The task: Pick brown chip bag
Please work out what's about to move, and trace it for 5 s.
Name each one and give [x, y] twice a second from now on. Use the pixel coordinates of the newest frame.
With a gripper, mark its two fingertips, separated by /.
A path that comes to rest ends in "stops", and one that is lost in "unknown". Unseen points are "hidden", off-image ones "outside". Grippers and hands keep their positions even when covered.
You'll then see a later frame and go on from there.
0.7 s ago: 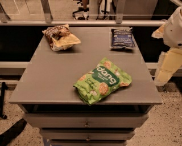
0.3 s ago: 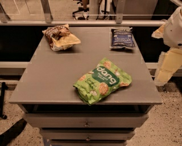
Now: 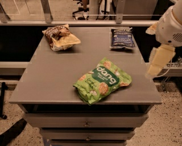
brown chip bag: [61, 38] [61, 38] [61, 38] [61, 38] [61, 38] [61, 38] [61, 38] [61, 38] [61, 37] [60, 35] [59, 33]
robot gripper: [149, 77]/[147, 32] [118, 62]/[122, 27] [106, 57]/[112, 25] [99, 53]/[106, 24] [89, 49]/[98, 23] [77, 45]/[87, 23] [69, 43]/[80, 22] [62, 46]/[73, 26] [59, 46]/[69, 28] [58, 43]/[66, 30] [61, 40]/[63, 33]

